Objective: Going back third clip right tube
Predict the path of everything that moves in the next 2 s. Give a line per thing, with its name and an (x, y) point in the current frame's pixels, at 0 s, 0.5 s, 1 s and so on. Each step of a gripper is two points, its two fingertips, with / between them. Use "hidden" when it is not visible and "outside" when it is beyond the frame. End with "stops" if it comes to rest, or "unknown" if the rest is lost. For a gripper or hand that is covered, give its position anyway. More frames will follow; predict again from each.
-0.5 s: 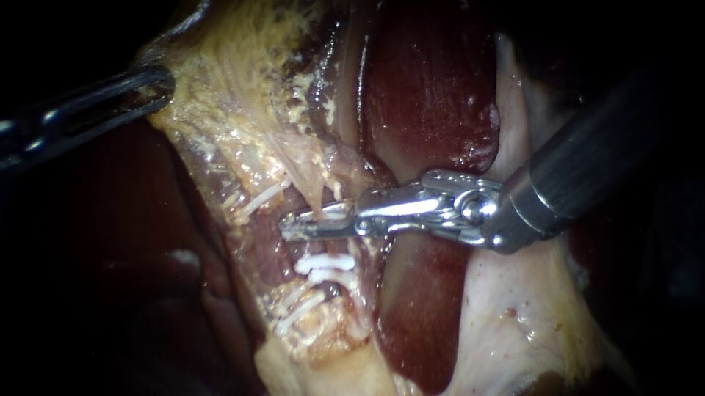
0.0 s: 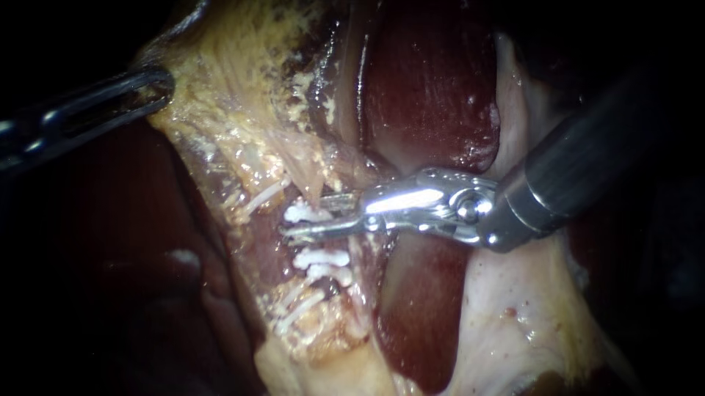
right gripper: (282, 233)/(295, 204) (273, 249)/(290, 206) (303, 242)/(319, 197) (365, 242)/(366, 183) (420, 247)/(413, 176)

